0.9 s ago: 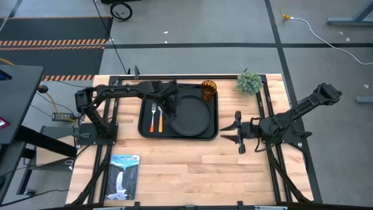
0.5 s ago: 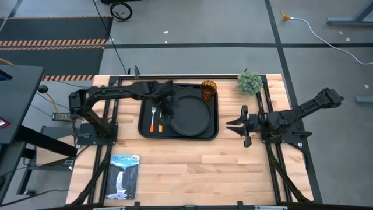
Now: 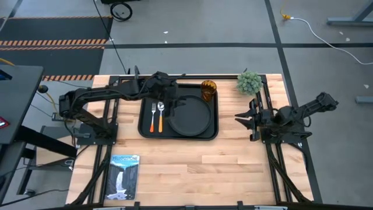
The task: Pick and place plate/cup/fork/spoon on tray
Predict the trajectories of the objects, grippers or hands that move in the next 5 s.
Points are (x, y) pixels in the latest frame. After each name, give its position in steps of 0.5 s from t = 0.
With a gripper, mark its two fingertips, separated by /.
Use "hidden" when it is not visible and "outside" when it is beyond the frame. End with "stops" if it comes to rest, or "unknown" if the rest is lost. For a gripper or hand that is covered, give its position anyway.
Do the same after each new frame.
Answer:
robot's left gripper: (185, 99)/(185, 104) (191, 110)/(191, 115) (186, 121)/(184, 125) (175, 124)/(175, 126) (166, 123)/(166, 125) (158, 122)/(158, 123) (153, 118)/(153, 120) (148, 119)/(148, 120) (144, 122)/(144, 122) stops
robot's right gripper: (235, 119)/(235, 116) (244, 110)/(244, 108) (250, 92)/(250, 92) (246, 97)/(246, 96) (242, 103)/(243, 102) (242, 107)/(242, 107) (241, 106)/(241, 105) (240, 104)/(240, 104) (240, 104)/(240, 103) (239, 102)/(239, 102) (236, 103)/(236, 103)

